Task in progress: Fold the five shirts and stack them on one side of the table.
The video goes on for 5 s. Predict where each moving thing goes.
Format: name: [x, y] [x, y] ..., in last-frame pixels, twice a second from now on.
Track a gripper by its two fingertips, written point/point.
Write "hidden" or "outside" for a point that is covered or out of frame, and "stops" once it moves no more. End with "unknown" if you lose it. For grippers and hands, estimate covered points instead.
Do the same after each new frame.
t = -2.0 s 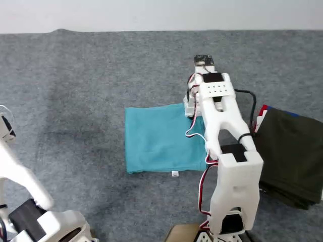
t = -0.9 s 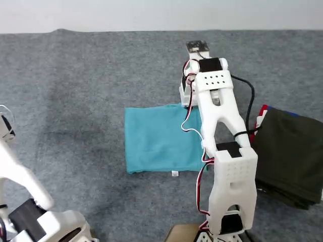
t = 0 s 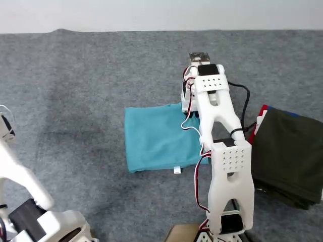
teal folded shirt: [167, 135] [169, 129] [168, 130] [167, 131] [166, 132] [166, 132] [165, 132] [165, 132] [168, 131] [172, 129] [172, 123]
right gripper: [193, 116]/[199, 116] [194, 106]/[199, 105] [193, 121]/[199, 120] [193, 136]/[199, 135] [192, 146]/[199, 145] [189, 140]/[196, 139] [187, 135]/[193, 134] [183, 137]/[190, 135] [186, 134]/[192, 132] [193, 130]/[198, 127] [195, 120]/[199, 116]

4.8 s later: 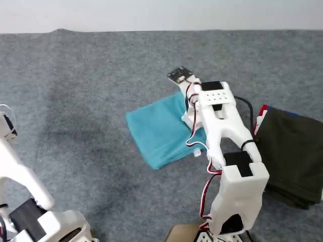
teal folded shirt: [174, 128] [170, 118] [170, 116] [170, 116] [170, 116] [170, 116] [168, 115] [166, 115] [176, 119] [219, 123] [260, 128]
right gripper: [197, 127]/[202, 124] [193, 113]/[196, 108] [192, 110]/[196, 106] [193, 104]/[199, 104] [181, 105]/[191, 108] [166, 111]/[181, 114] [165, 117]/[177, 119] [169, 114]/[175, 115] [180, 113]/[186, 113] [223, 116]/[230, 116] [264, 120]/[271, 121]

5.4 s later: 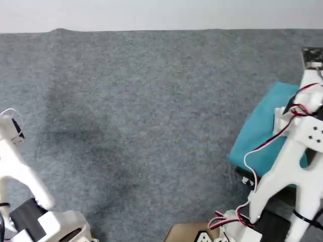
teal folded shirt: [284, 138] [291, 151] [294, 154] stops
left gripper: outside outside outside outside outside outside outside outside [68, 141]/[75, 141] [83, 147]/[89, 146] [85, 158]/[91, 158]
right gripper: [290, 128]/[296, 130] [300, 138]/[305, 140] [307, 141]/[315, 145] [308, 140]/[317, 145] [306, 140]/[315, 145] [307, 141]/[313, 145] [299, 134]/[305, 137] [264, 130]/[270, 131] [216, 139]/[222, 139] [207, 151]/[213, 151] [201, 154]/[208, 154]

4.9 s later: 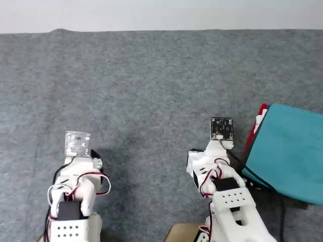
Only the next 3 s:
left gripper: [85, 158]/[91, 157] [84, 160]/[90, 160] [83, 162]/[89, 162] [83, 165]/[89, 165] [83, 167]/[88, 167] [82, 169]/[88, 169] [82, 170]/[88, 170]
right gripper: [200, 155]/[206, 155] [206, 149]/[212, 150] [208, 150]/[214, 152] [207, 167]/[213, 167] [208, 178]/[214, 177] [209, 179]/[215, 178] [210, 180]/[216, 179]

